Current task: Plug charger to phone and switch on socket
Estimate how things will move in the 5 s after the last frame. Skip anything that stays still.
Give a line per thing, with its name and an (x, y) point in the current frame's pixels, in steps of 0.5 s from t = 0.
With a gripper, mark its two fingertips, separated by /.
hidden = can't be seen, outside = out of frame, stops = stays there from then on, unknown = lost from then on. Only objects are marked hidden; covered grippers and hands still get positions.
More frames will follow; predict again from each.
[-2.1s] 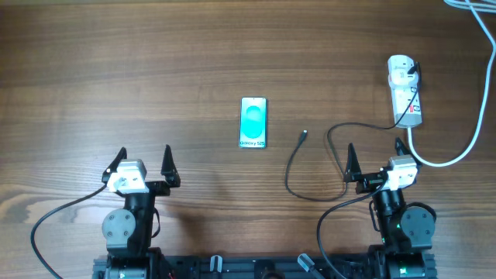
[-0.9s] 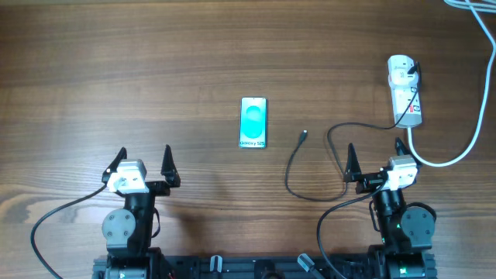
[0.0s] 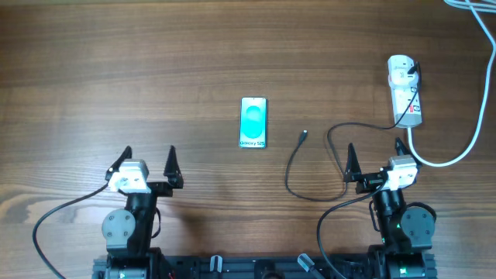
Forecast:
robot's left gripper: (133, 147)/(173, 148) (162, 138)/(199, 159) (164, 142)/(201, 160) (168, 114)/(202, 126) (162, 118)/(196, 111) (170, 117)/(202, 105) (161, 112)/(199, 95) (185, 102)/(224, 91) (193, 113)/(231, 101) (216, 124)/(254, 115) (224, 111)/(261, 103)

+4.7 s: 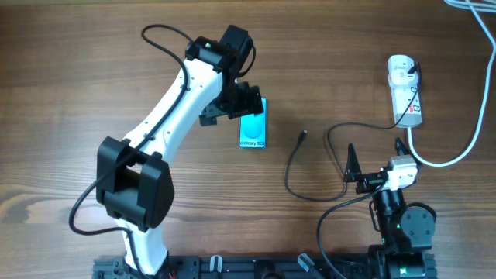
robot's left gripper: (218, 122)/(256, 114) (230, 119)/(265, 113) (233, 120)/(268, 116) (236, 122)/(270, 121) (239, 123)/(273, 124) (238, 124)/(272, 125) (237, 124)/(271, 125) (239, 123)/(271, 125) (240, 123)/(269, 124) (242, 123)/(267, 124) (241, 123)/(265, 124)

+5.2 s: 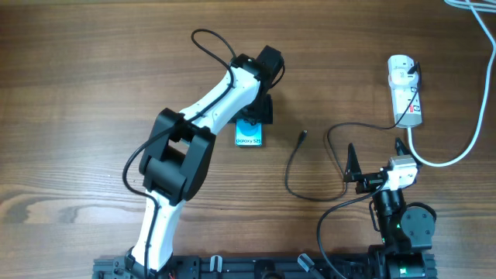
phone with turquoise screen: (250, 119) (257, 113) (263, 102) (272, 94) (253, 82) (246, 75) (242, 71) (240, 70) stops
robot's left gripper: (238, 120)/(262, 121) (247, 116)/(272, 113) (254, 108)/(274, 95) (275, 104)/(287, 85) (250, 93)/(257, 66) (250, 88)/(253, 60) (237, 79)/(237, 51) stops

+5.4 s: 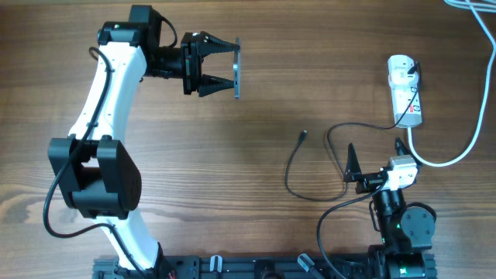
robot's right gripper: (351, 145)/(394, 139) (351, 145)/(394, 139) (348, 143)/(390, 135) (352, 142)/(353, 149) (357, 143)/(373, 133) (347, 101)/(382, 100) (275, 115)/(312, 98) (242, 92)/(287, 84) (230, 110)/(275, 100) (229, 90)/(277, 85) (212, 79)/(258, 76)

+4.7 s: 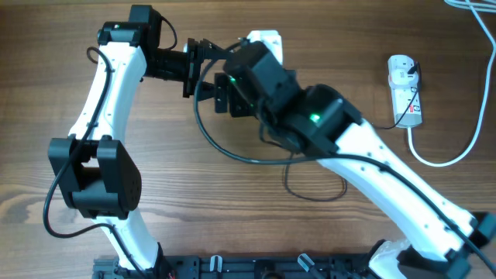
robot's right gripper: (219, 82)/(266, 79) (214, 77)/(260, 75) (216, 79)/(262, 77) (217, 80)/(260, 78) (223, 80)/(252, 79) (226, 80)/(249, 79) (230, 80)/(246, 79) (232, 80)/(243, 79) (234, 80)/(241, 79) stops

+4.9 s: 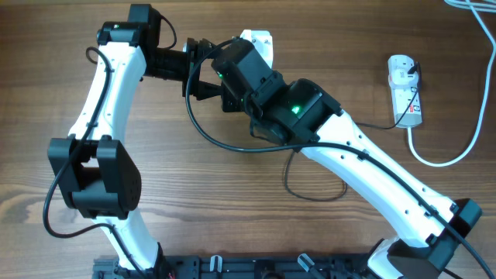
robot's left gripper: (233, 87)/(238, 60) (232, 92)/(239, 54) (232, 94)/(239, 51) (230, 98)/(240, 56) (231, 93)/(242, 53) (233, 90)/(240, 54) (239, 81)/(242, 59) (240, 78)/(243, 63) (241, 77)/(242, 64) (241, 74)/(242, 67) (241, 70)/(242, 70)
robot's right gripper: (237, 80)/(240, 80) (238, 80)/(239, 80) (245, 75)/(246, 76) (253, 74)/(254, 75) (259, 74)/(259, 75) (254, 81)/(254, 82) (248, 79)/(249, 80) (246, 76)/(246, 77) (245, 75)/(245, 76) (244, 73)/(244, 74) (245, 68)/(245, 77)

